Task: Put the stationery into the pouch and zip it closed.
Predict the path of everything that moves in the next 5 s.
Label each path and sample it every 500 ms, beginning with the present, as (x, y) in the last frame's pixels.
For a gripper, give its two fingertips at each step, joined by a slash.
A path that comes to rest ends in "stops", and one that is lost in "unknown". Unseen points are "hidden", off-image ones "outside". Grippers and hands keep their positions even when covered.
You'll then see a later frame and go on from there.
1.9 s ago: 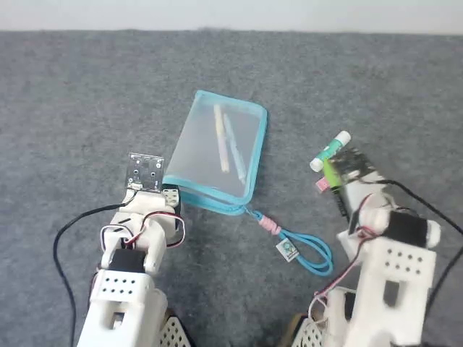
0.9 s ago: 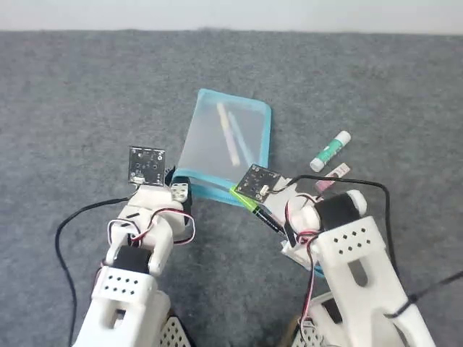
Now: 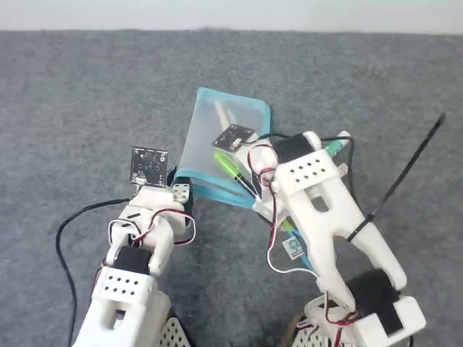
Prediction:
blue mesh zipper pouch: (225, 147) (225, 147) (225, 147) (239, 146) (238, 144) (247, 148) (245, 150) (242, 151) stops
green and black highlighter: (253, 192) (260, 219) (260, 216) (264, 180) (262, 169) (242, 146) (236, 141) stops
pink eraser: (333, 177) (333, 177) (333, 177) hidden (333, 177) (333, 177) (333, 177) (333, 177) (337, 177) hidden (349, 171)
pale yellow and pink pen: (228, 133) (228, 133) (228, 133) (238, 131) (236, 127) (237, 131) (241, 134) stops
light blue pen: (241, 141) (241, 141) (241, 141) (250, 137) hidden (247, 135) (251, 136) (255, 137) stops
left gripper: (174, 171)/(181, 179) (174, 171)/(181, 179) (175, 171)/(182, 179) (197, 175)/(204, 181) (203, 178)/(211, 184) (206, 180)/(214, 186) (200, 179)/(208, 185) (194, 177)/(201, 184) stops
right gripper: (257, 202)/(265, 194) (268, 229)/(275, 221) (263, 223)/(271, 215) (267, 190)/(276, 183) (265, 188)/(279, 177) (265, 168)/(285, 157) (290, 176)/(314, 164) (315, 189)/(341, 177) (320, 188)/(349, 178) (338, 184)/(365, 177) (331, 174)/(361, 173)

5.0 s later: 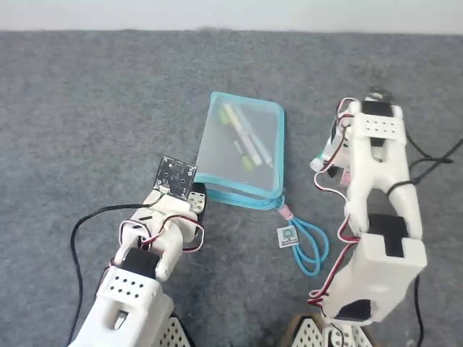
blue mesh zipper pouch: (242, 151) (242, 151) (242, 152) (242, 151) (242, 151) (242, 150) (230, 144) (219, 138) (219, 138) (225, 139) (230, 140)
green and black highlighter: (236, 140) (236, 140) (236, 140) (236, 140) (236, 140) (236, 140) (221, 133) (206, 127) (205, 127) (212, 128) (218, 129)
pink eraser: (349, 171) (349, 170) (346, 177) (326, 176) (271, 214) (247, 213) hidden hidden hidden hidden (240, 155)
pale yellow and pink pen: (243, 135) (243, 135) (243, 135) (243, 135) (243, 135) (243, 135) (226, 127) (207, 119) (207, 120) (215, 121) (221, 123)
light blue pen: (255, 137) (255, 137) (255, 137) (255, 137) (255, 137) (255, 137) hidden hidden hidden hidden (232, 125)
right gripper: (331, 174)/(361, 173) (334, 179)/(358, 177) (334, 189)/(353, 186) (321, 191)/(337, 184) (273, 225)/(284, 214) (248, 223)/(259, 211) (242, 199)/(254, 190) (239, 182)/(253, 174) (241, 182)/(258, 172) (248, 184)/(267, 169) (254, 184)/(275, 167)

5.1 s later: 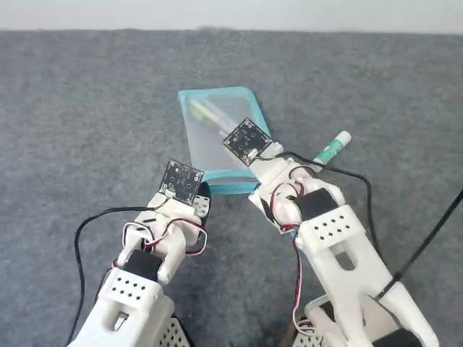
blue mesh zipper pouch: (230, 140) (229, 142) (229, 142) (230, 142) (228, 141) (232, 141) (243, 145) (253, 152) (252, 165) (249, 172) (244, 167)
green and black highlighter: (218, 129) (218, 129) (219, 130) (219, 130) (217, 129) (221, 130) (237, 134) (251, 139) (253, 151) (250, 158) (239, 150)
pink eraser: (240, 155) (240, 155) (242, 155) (242, 155) (241, 154) (239, 153) hidden hidden hidden (258, 175) (232, 154)
pale yellow and pink pen: (221, 123) (220, 123) (221, 123) (221, 123) (219, 122) (225, 123) (241, 128) (257, 135) (260, 148) (256, 155) (244, 147)
light blue pen: (232, 125) (232, 125) (234, 125) (234, 125) (231, 123) (236, 124) (250, 129) (264, 137) (268, 149) (264, 155) (251, 147)
left gripper: (200, 176)/(206, 183) (200, 177)/(206, 184) (200, 177)/(206, 184) (200, 177)/(206, 184) (200, 177)/(207, 183) (201, 176)/(207, 181) (201, 176)/(208, 181) (202, 176)/(209, 182) (202, 185)/(209, 192) (202, 193)/(210, 200) (200, 194)/(208, 200)
right gripper: (254, 184)/(275, 166) (250, 184)/(270, 163) (248, 187)/(268, 164) (248, 187)/(270, 161) (247, 176)/(267, 157) (253, 169)/(271, 155) (261, 176)/(280, 161) (265, 185)/(286, 169) (261, 201)/(281, 181) (259, 209)/(278, 187) (273, 199)/(292, 183)

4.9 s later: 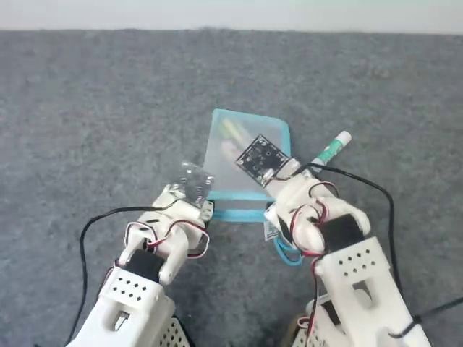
blue mesh zipper pouch: (247, 166) (232, 171) (231, 171) (233, 171) (235, 171) (237, 170) (238, 169) (239, 168) (240, 168) (241, 167) (236, 161)
green and black highlighter: (242, 150) (226, 153) (228, 153) (232, 151) (235, 151) (237, 150) (239, 149) (240, 148) (240, 147) (241, 147) (233, 142)
pink eraser: (236, 156) (216, 147) (217, 143) (221, 142) (223, 142) (226, 142) (227, 142) (228, 141) (229, 140) (230, 140) (221, 136)
green and white glue stick: (331, 151) (331, 151) (331, 151) (330, 151) (329, 151) (327, 150) (320, 154) (309, 161) (278, 186) (254, 216) hidden
pale yellow and pink pen: (247, 146) (232, 150) (234, 150) (239, 149) (242, 148) (244, 148) (246, 147) (247, 146) (248, 146) (248, 145) (239, 139)
light blue pen: (254, 145) (239, 154) (243, 154) (248, 153) (250, 152) (253, 152) (255, 151) (256, 150) (256, 150) (257, 149) hidden
left gripper: (204, 194)/(211, 201) (185, 190)/(193, 197) (179, 188)/(187, 195) (181, 189)/(189, 196) (185, 191)/(193, 198) (190, 193)/(197, 199) (191, 193)/(199, 199) (190, 191)/(199, 197) stops
right gripper: (268, 197)/(287, 180) (291, 208)/(314, 195) (300, 211)/(324, 200) (304, 200)/(328, 191) (308, 180)/(332, 175) (312, 160)/(335, 159) (310, 159)/(330, 157) (303, 169)/(318, 166) (276, 198)/(288, 190) (256, 226)/(265, 217) (244, 212)/(254, 202)

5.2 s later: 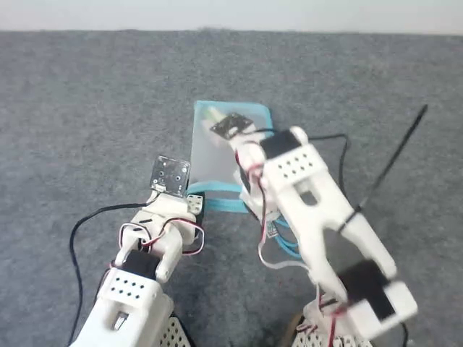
blue mesh zipper pouch: (232, 157) (227, 149) (232, 155) (236, 159) (236, 158) (235, 158) (230, 154) (223, 150) (226, 152) (235, 160) (230, 162)
green and black highlighter: (226, 138) (219, 133) (226, 137) (231, 139) (231, 139) (230, 139) (228, 138) (219, 135) (220, 135) (236, 142) (232, 143)
pink eraser: (216, 134) hidden hidden (218, 130) (218, 130) (217, 130) (215, 130) (205, 127) (207, 127) (225, 131) (222, 133)
green and white glue stick: hidden hidden hidden (207, 150) (217, 148) (216, 148) (212, 146) (204, 144) (205, 145) (218, 149) (213, 149)
pale yellow and pink pen: (233, 135) hidden hidden (237, 137) (237, 137) (236, 136) (233, 135) (224, 131) (226, 131) (243, 139) (240, 141)
light blue pen: hidden hidden hidden (245, 140) (245, 140) (245, 139) (242, 138) (233, 133) (234, 133) (250, 142) (247, 143)
left gripper: (190, 188)/(200, 193) (187, 184)/(198, 189) (189, 186)/(199, 192) (191, 188)/(200, 194) (191, 188)/(200, 194) (190, 187)/(199, 194) (183, 185)/(192, 191) (181, 183)/(190, 190) (181, 182)/(190, 189) (179, 183)/(189, 191) (170, 182)/(180, 189)
right gripper: (242, 194)/(253, 186) (223, 183)/(236, 174) (241, 178)/(260, 166) (260, 181)/(282, 165) (277, 205)/(299, 192) (276, 209)/(297, 196) (261, 201)/(279, 187) (251, 189)/(268, 175) (256, 190)/(273, 177) (260, 209)/(279, 193) (242, 216)/(258, 197)

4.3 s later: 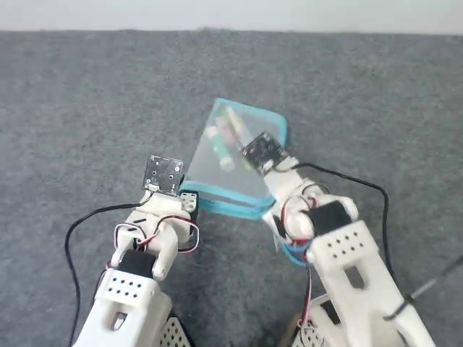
blue mesh zipper pouch: (237, 160) (232, 161) (227, 163) (220, 162) (213, 158) (212, 157) (211, 152) (215, 148) (231, 153) (229, 155) (213, 153)
green and black highlighter: (237, 141) (234, 142) (230, 144) (225, 144) (215, 140) (214, 138) (208, 133) (206, 130) (223, 134) (228, 135) (216, 134)
pink eraser: (226, 131) (223, 132) (220, 134) (215, 134) (204, 130) (203, 129) (197, 126) (195, 125) (212, 127) (217, 127) (204, 126)
green and white glue stick: (219, 148) (215, 149) (211, 150) (205, 149) (197, 146) (196, 145) (193, 142) (194, 140) (210, 144) (213, 144) (198, 142)
pale yellow and pink pen: (244, 138) (241, 140) (238, 142) (232, 142) (221, 138) (220, 137) (215, 130) (212, 126) (230, 131) (235, 133) (222, 132)
light blue pen: (251, 141) (248, 142) (245, 144) (240, 144) (230, 142) (229, 141) (223, 134) (220, 130) (237, 134) (243, 137) (230, 136)
left gripper: (183, 184)/(192, 192) (174, 182)/(183, 190) (165, 181)/(174, 188) (159, 180)/(169, 186) (158, 179)/(169, 186) (158, 178)/(169, 186) (164, 177)/(174, 184) (175, 179)/(185, 185) (190, 184)/(198, 190) (181, 181)/(190, 187) (160, 175)/(170, 182)
right gripper: (268, 206)/(287, 192) (249, 213)/(267, 195) (231, 220)/(246, 199) (218, 231)/(229, 207) (223, 239)/(232, 217) (229, 223)/(245, 205) (235, 210)/(249, 196) (239, 206)/(252, 193) (245, 212)/(257, 199) (244, 222)/(256, 208) (232, 225)/(243, 213)

